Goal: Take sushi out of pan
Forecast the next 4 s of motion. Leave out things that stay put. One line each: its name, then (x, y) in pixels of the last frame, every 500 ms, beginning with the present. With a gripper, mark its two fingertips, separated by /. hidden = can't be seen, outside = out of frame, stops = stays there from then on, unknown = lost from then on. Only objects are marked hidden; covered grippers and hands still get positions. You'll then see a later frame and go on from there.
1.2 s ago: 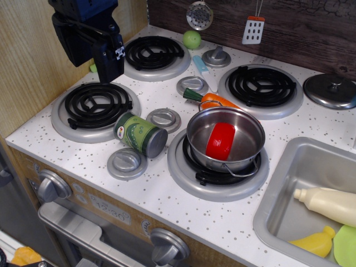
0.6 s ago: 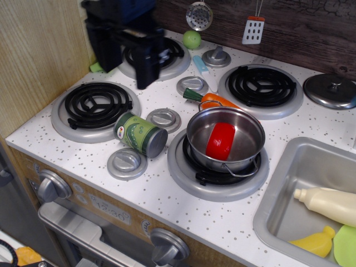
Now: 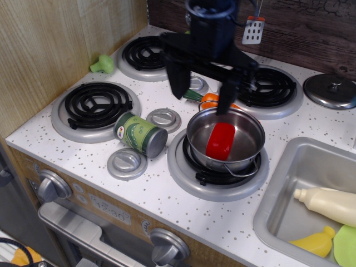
red toy sushi: (221, 141) (221, 141) (221, 141) (221, 141) (222, 142) (218, 131) (186, 83) (143, 62) (111, 78)
black robot gripper: (179, 98)/(221, 113) (195, 122)/(237, 137) (200, 138)/(241, 152) (200, 143)/(239, 158) (203, 148)/(236, 160) (201, 140)/(229, 151) (169, 90)/(195, 103) (129, 68)/(151, 81) (98, 84)/(117, 95)

